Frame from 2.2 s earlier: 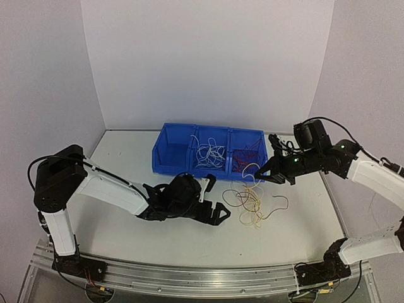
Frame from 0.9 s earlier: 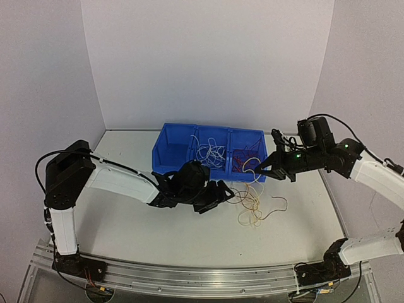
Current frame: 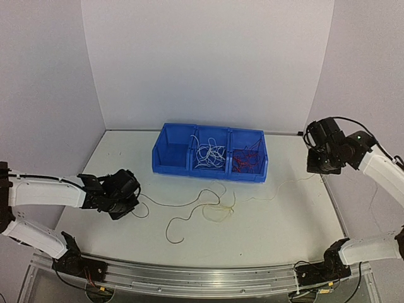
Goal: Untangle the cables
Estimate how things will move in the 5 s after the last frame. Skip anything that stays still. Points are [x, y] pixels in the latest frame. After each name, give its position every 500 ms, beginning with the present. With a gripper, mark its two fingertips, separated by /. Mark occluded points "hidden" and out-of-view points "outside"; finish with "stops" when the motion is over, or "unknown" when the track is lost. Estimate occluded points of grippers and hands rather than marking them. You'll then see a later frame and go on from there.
yellow cable: [276, 191] [346, 167] [308, 156] [249, 131] [198, 120] [186, 128] [174, 156] stops
yellow cable: [218, 206] [167, 215] [159, 217] [160, 218] [160, 219] [160, 219] [160, 219] [160, 219] [160, 219] [160, 219] [165, 221]
dark red cable: [178, 209] [165, 211] [159, 208] [162, 204] stops
robot's left gripper: [130, 205]/[130, 205] [105, 211]/[105, 211] [116, 205]/[116, 205] [130, 196]/[130, 196] [136, 196]/[136, 196] [142, 197]/[142, 197] [144, 197]/[144, 197] [144, 197]/[144, 197] [141, 194]/[141, 194] stops
robot's right gripper: [317, 165]/[317, 165] [354, 152]/[354, 152] [317, 145]/[317, 145] [259, 108]/[259, 108] [201, 101]/[201, 101] [187, 114]/[187, 114] [178, 128]/[182, 128] [176, 147]/[189, 144] [165, 219]/[180, 211] [166, 228]/[179, 221] [174, 225]/[174, 225]

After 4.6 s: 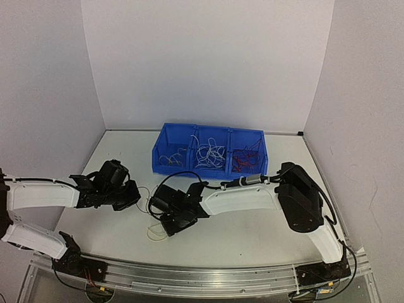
yellow cable: [160, 219] [166, 222] [225, 201] [304, 162] [255, 147] [207, 132] [178, 125] [179, 133] [178, 144] [178, 146] [175, 149]
dark red cable: [165, 203] [165, 203] [146, 202] [120, 199] [127, 198] [134, 197] [139, 196] [140, 197] stops
robot's left gripper: [139, 196]/[139, 196] [137, 196]/[137, 196] [117, 198]/[117, 198] [96, 192]/[96, 192] [118, 191]/[118, 191] [127, 189]/[127, 189] [127, 191]/[127, 191] [127, 194]/[127, 194] [127, 194]/[127, 194] [128, 196]/[128, 196] [128, 198]/[128, 198]
robot's right gripper: [167, 228]/[179, 223] [177, 225]/[178, 225] [256, 185]/[256, 185] [318, 156]/[318, 156] [275, 140]/[276, 140] [205, 116]/[205, 116] [191, 109]/[191, 109] [193, 120]/[193, 120] [193, 129]/[193, 129] [196, 131]/[197, 130] [188, 133]/[188, 133]

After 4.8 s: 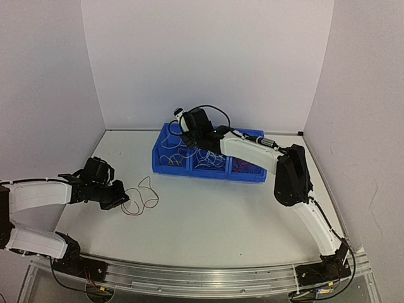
yellow cable: [176, 148] [174, 151] [172, 153] [171, 154] [173, 158] [174, 161] stops
dark red cable: [141, 198] [142, 199] [142, 199] [142, 199] [142, 199] [142, 199] [144, 198] [161, 200] [184, 199] [196, 204] [194, 202]
robot's left gripper: [128, 198]/[128, 198] [128, 200]/[128, 200] [127, 200]/[127, 200] [127, 200]/[127, 200] [127, 201]/[127, 201] [127, 202]/[127, 202] [129, 201]/[129, 201] [146, 198]/[146, 198] [179, 181]/[179, 181] [190, 165]/[190, 165] [187, 158]/[187, 158]
robot's right gripper: [192, 131]/[192, 131] [180, 136]/[180, 136] [174, 141]/[174, 141] [178, 133]/[178, 133] [173, 140]/[179, 136] [167, 144]/[180, 135] [168, 132]/[184, 120] [202, 153]/[221, 142] [211, 188]/[223, 175] [204, 201]/[211, 186] [199, 216]/[204, 204]

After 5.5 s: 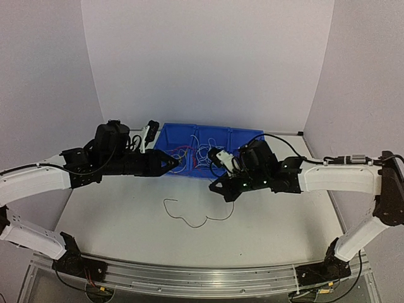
dark red cable: [199, 194] [231, 142] [239, 118] [239, 113] [242, 126] [246, 140] [248, 152] [247, 158] [245, 161] stops
robot's left gripper: [172, 164]/[178, 164] [150, 181]/[170, 179] [141, 188]/[163, 183] [137, 190]/[160, 185] [135, 192]/[158, 187] [137, 196]/[160, 193] [142, 197]/[166, 193] [143, 196]/[167, 193] [145, 197]/[169, 194] [146, 195]/[169, 192] [135, 189]/[159, 181]
robot's right gripper: [210, 188]/[210, 188] [226, 112]/[226, 112] [243, 80]/[243, 80] [243, 78]/[244, 78] [251, 100]/[251, 100] [258, 116]/[258, 116] [250, 133]/[250, 133] [247, 143]/[247, 143] [245, 147]/[248, 146] [241, 134]/[257, 130] [289, 164]/[311, 167]

